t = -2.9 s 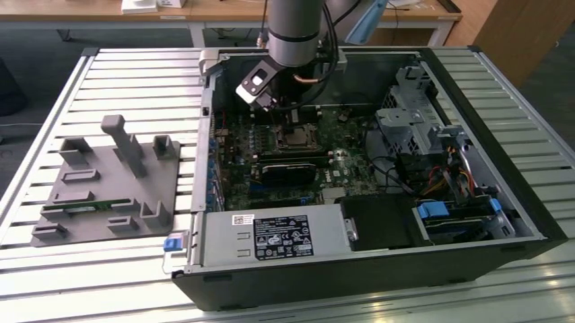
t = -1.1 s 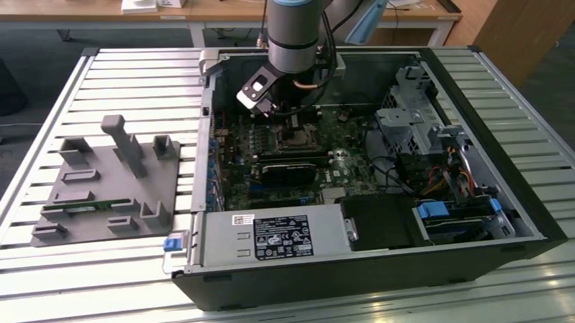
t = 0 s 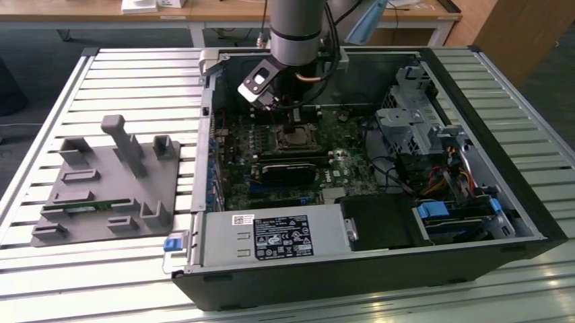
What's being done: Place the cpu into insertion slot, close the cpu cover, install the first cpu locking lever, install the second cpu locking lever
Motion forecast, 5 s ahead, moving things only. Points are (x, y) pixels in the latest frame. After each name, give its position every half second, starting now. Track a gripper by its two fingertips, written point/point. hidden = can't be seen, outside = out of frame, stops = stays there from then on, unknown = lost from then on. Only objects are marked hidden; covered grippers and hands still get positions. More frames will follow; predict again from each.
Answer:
gripper: (289, 136)/(289, 136) (291, 136)/(291, 136) (294, 136)/(294, 136) (294, 136)/(294, 136) (294, 135)/(294, 135) (295, 132)/(295, 131) (295, 126)/(295, 125) (296, 119)/(296, 119) stops

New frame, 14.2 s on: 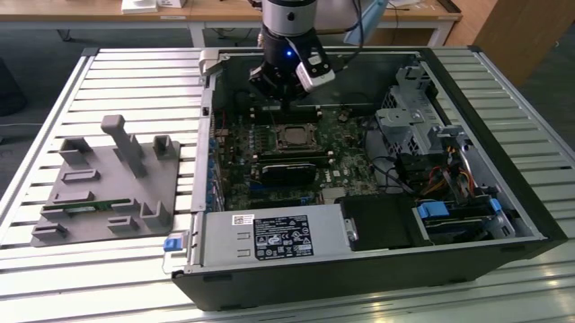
gripper: (285, 117)/(284, 117) (283, 117)/(283, 117) (280, 117)/(280, 117) (276, 118)/(276, 118) (272, 118)/(272, 118) (268, 118)/(268, 118) (266, 118)/(265, 118) (264, 117)/(263, 117) (262, 116)/(262, 116) (262, 114)/(261, 114) (262, 111)/(262, 111)

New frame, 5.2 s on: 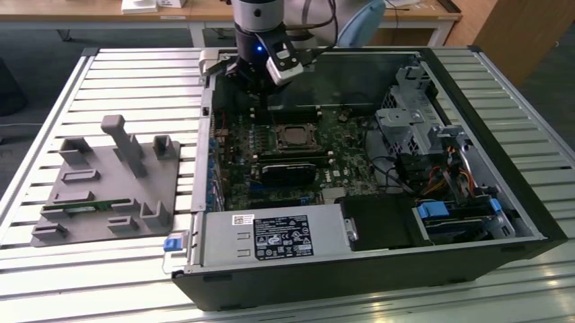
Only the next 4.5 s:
metal cpu locking lever: (272, 117) (281, 118) (290, 118) stops
gripper: (264, 111)/(264, 111) (273, 111)/(273, 111) (283, 111)/(283, 111) (283, 108)/(282, 108) (282, 108)/(282, 108) (283, 110)/(283, 110) (286, 112)/(285, 112) (288, 113)/(288, 113) stops

